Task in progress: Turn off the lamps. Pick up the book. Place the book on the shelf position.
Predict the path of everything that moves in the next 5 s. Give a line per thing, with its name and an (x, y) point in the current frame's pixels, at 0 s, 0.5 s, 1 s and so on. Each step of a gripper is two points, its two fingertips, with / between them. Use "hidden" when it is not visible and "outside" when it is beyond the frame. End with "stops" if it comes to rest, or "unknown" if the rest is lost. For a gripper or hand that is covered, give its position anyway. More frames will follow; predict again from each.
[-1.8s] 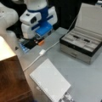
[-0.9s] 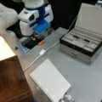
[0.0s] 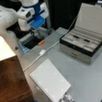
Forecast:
gripper: (33, 34)/(42, 27) (35, 32)/(44, 26) (33, 33)/(42, 27) (35, 33)/(41, 29) (39, 33)/(39, 32) (39, 34)/(39, 34) (41, 36)/(41, 36) (42, 39)/(42, 39) (43, 42)/(43, 42) (44, 45)/(44, 45) (44, 48)/(44, 48)

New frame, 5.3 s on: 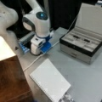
gripper: (44, 50)/(44, 50) (45, 51)/(45, 51) (45, 51)/(45, 51) (43, 50)/(43, 50) (39, 43)/(39, 43) (37, 40)/(37, 40) (36, 37)/(36, 37) (36, 37)/(39, 35) (35, 37)/(43, 32) (36, 37)/(45, 31) (41, 40)/(51, 33)

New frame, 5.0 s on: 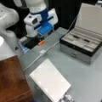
gripper: (41, 40)/(51, 33) (49, 41)/(59, 34) (55, 46)/(65, 38) (55, 54)/(66, 45) (53, 63)/(64, 54) (54, 66)/(63, 59) (50, 65)/(58, 61) (50, 64)/(54, 62) (51, 62)/(52, 62) (49, 63)/(48, 64) (48, 65)/(46, 66)

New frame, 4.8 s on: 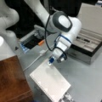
white spiral notebook: (51, 81) (51, 81) (51, 81) (51, 81) (50, 81) (50, 81) (50, 80) (50, 74) (51, 66) (49, 56) (46, 47)
gripper: (49, 65)/(47, 65) (48, 65)/(45, 66) (49, 64)/(45, 65) (48, 64)/(46, 65) (48, 64)/(47, 65) (48, 64)/(48, 65) (49, 62)/(48, 63) (51, 57)/(50, 57) (53, 46)/(53, 46) (54, 37)/(54, 37) (52, 24)/(51, 24)

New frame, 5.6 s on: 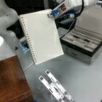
white spiral notebook: (42, 36) (32, 40) (21, 44) (11, 52) (4, 55) (1, 56) (0, 59) (1, 64) (1, 65) stops
gripper: (48, 16)/(47, 16) (42, 18)/(42, 19) (31, 23)/(30, 24) (19, 32)/(19, 32) (12, 35)/(11, 35) (5, 35)/(5, 35) (1, 38)/(1, 39) (2, 38)/(1, 39) (9, 32)/(7, 35) (25, 22)/(22, 26) (34, 21)/(37, 23)

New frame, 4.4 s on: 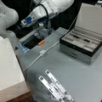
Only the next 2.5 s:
gripper: (22, 24)/(19, 27) (33, 21)/(34, 23) (41, 24)/(48, 23) (49, 32)/(57, 26) (53, 40)/(62, 32) (53, 46)/(63, 38)

